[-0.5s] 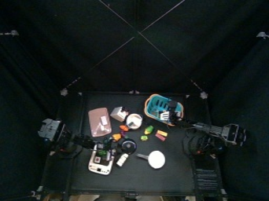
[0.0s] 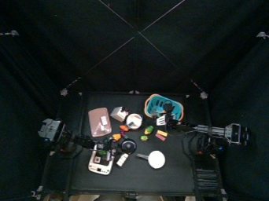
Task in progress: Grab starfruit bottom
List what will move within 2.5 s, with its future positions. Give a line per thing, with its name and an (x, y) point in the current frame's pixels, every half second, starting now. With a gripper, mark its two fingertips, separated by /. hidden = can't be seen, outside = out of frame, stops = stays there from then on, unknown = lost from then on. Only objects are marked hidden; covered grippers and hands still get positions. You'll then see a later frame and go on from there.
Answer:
white slotted spatula: (165, 120) (158, 128) (151, 136) (148, 139) stops
robot's right gripper: (149, 120)/(156, 117) (143, 135)/(151, 132) (140, 139)/(148, 136) stops

